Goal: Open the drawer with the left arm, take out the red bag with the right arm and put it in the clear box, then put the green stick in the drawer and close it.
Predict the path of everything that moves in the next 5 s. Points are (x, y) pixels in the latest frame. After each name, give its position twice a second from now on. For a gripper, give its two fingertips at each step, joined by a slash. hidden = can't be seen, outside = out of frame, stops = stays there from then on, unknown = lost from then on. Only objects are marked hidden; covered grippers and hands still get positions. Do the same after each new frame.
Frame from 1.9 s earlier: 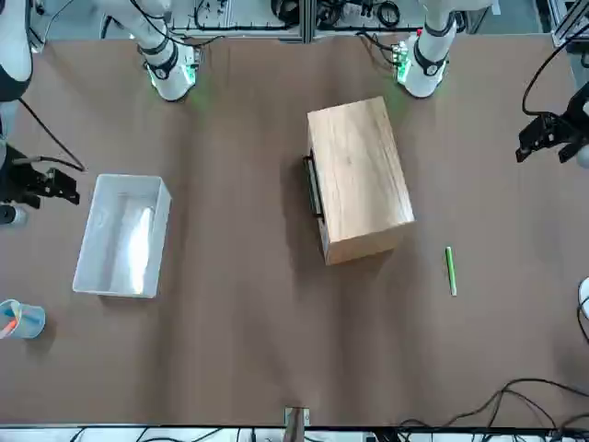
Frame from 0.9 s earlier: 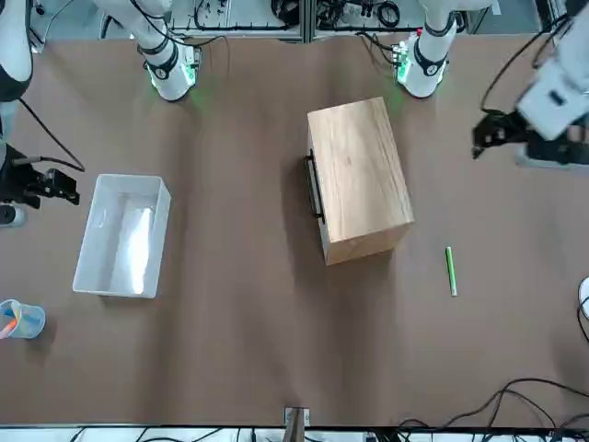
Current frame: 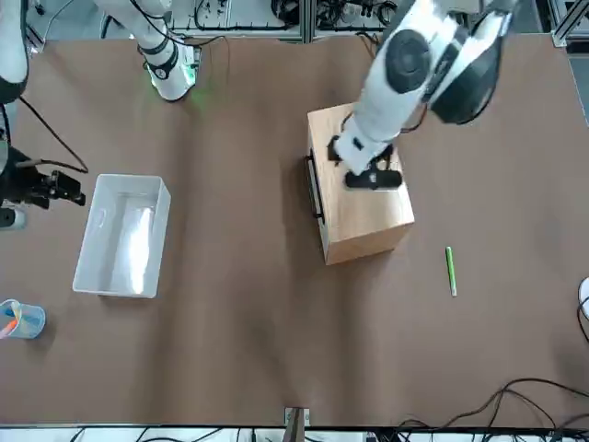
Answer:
wooden drawer with black handle: (353, 182) (353, 182) (353, 182) (353, 182) (353, 182) (353, 182) (352, 182) (352, 182) (349, 183) (345, 184) (340, 186)
left gripper: (84, 203)/(80, 190) (100, 210)/(98, 198) (140, 215)/(140, 204) stops
right gripper: (333, 166)/(343, 164) (292, 180)/(304, 178) (293, 191)/(306, 188) (302, 192)/(313, 188) (305, 190)/(314, 187) (307, 189)/(314, 187) (307, 189)/(314, 187) (307, 189)/(313, 187) (304, 189)/(309, 188) (299, 190)/(304, 188) (293, 191)/(299, 189)

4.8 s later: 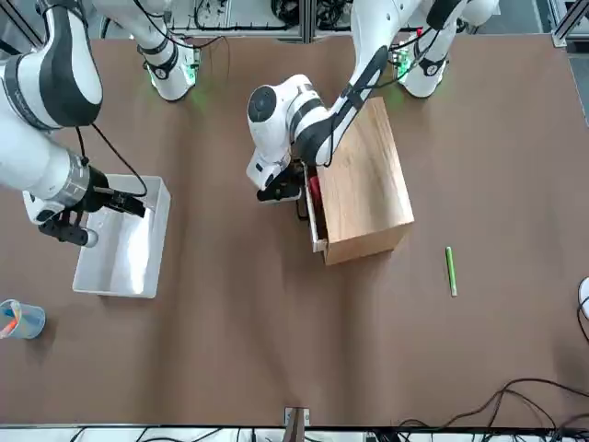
wooden drawer with black handle: (342, 185) (337, 186) (332, 187) (329, 188) (321, 190) (312, 192) (301, 194) (296, 195) stops
red cube-shaped bag: (320, 189) (315, 190) (311, 191) (308, 192) (302, 192) (293, 194) (282, 199) (276, 202) stops
left gripper: (143, 216)/(143, 205) (143, 216)/(143, 205) (143, 216)/(143, 205) (143, 216)/(143, 205) (143, 216)/(143, 205) (143, 216)/(143, 205) (142, 217)/(142, 206) (140, 221)/(140, 210) (156, 225)/(159, 215) (206, 227)/(213, 218) (256, 227)/(266, 221)
right gripper: (295, 191)/(301, 189) (290, 191)/(296, 189) (286, 192)/(291, 190) (282, 192)/(287, 190) (274, 192)/(280, 191) (266, 194)/(271, 192) (255, 195)/(261, 193) (247, 195)/(258, 193) (253, 187)/(267, 185) (301, 199)/(315, 196) (368, 220)/(381, 216)

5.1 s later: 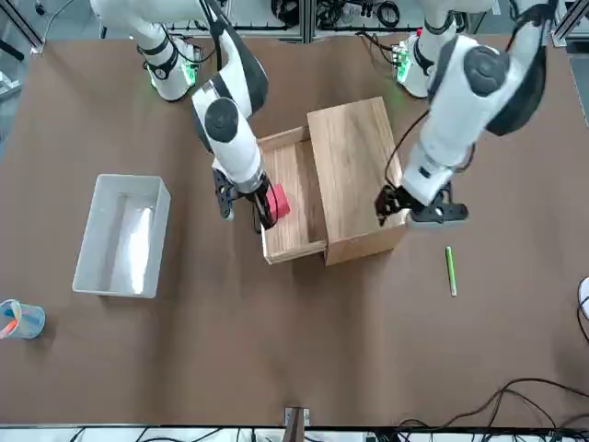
red cube-shaped bag: (276, 202) (276, 202) (276, 202) (276, 202) (275, 202) (275, 202) (251, 204) (219, 209) (155, 225) (121, 236) (113, 241)
green stick: (451, 271) (451, 271) (451, 271) (451, 271) (451, 271) (452, 271) (443, 262) (424, 249) (365, 216) (319, 197) (289, 192)
left gripper: (265, 227)/(275, 221) (271, 224)/(283, 218) (271, 218)/(285, 213) (269, 214)/(288, 208) (265, 210)/(287, 205) (265, 209)/(285, 204) (241, 211)/(263, 204) (210, 216)/(231, 207) (151, 236)/(164, 221) (120, 248)/(129, 228) (111, 251)/(120, 231)
right gripper: (381, 224)/(394, 219) (421, 242)/(434, 240) (433, 261)/(446, 260) (445, 270)/(458, 269) (445, 271)/(456, 270) (449, 271)/(455, 270) (440, 261)/(446, 260) (422, 247)/(427, 246) (362, 214)/(368, 213) (317, 196)/(322, 195) (286, 191)/(292, 190)

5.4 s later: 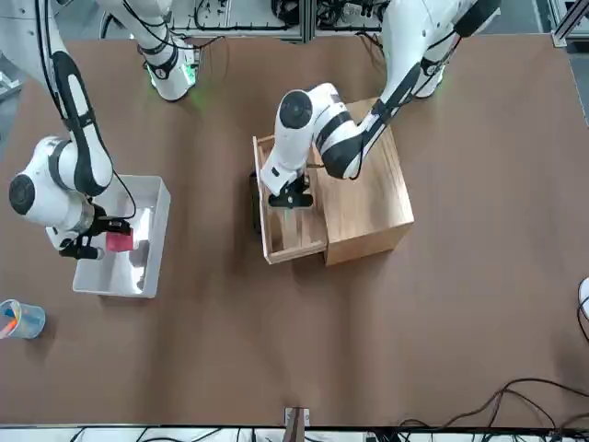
wooden drawer with black handle: (296, 195) (296, 195) (296, 195) (296, 195) (296, 195) (296, 195) (296, 195) (297, 195) (302, 194) (317, 191) (335, 186)
green stick: (286, 200) (276, 203) (271, 205) (271, 205) (271, 205) (271, 205) (271, 205) (271, 205) (275, 204) (289, 200) (300, 197)
left gripper: (117, 248)/(126, 228) (121, 249)/(131, 228) (131, 245)/(140, 226) (164, 236)/(170, 222) (214, 236)/(219, 225) (244, 241)/(247, 229) (248, 236)/(250, 226) (253, 229)/(255, 219) (262, 223)/(263, 213) (276, 212)/(276, 203) (292, 201)/(291, 192)
right gripper: (283, 199)/(289, 198) (280, 199)/(291, 198) (293, 199)/(306, 197) (340, 201)/(353, 198) (399, 200)/(411, 194) (448, 184)/(459, 176) (479, 170)/(489, 163) (486, 167)/(496, 159) (486, 170)/(497, 162) (486, 179)/(497, 171) (483, 185)/(493, 177)

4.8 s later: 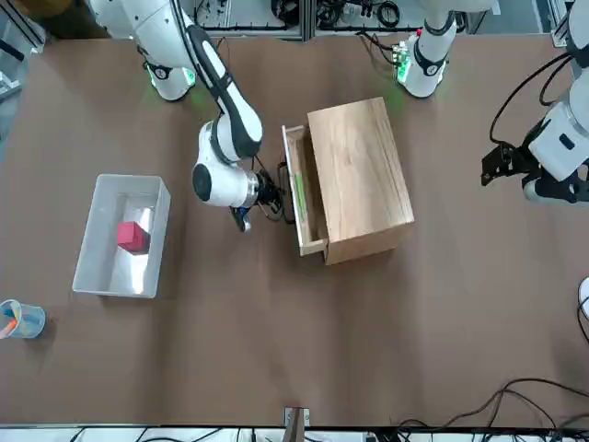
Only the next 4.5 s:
wooden drawer with black handle: (329, 188) (344, 185) (353, 182) stops
left gripper: (286, 203)/(285, 194) (299, 198)/(298, 189) (304, 193)/(303, 184) (303, 195)/(303, 185) (264, 214)/(268, 205) (191, 239)/(199, 231) (99, 213)/(101, 203) (65, 187)/(66, 176) (58, 181)/(59, 170) (58, 181)/(59, 170)

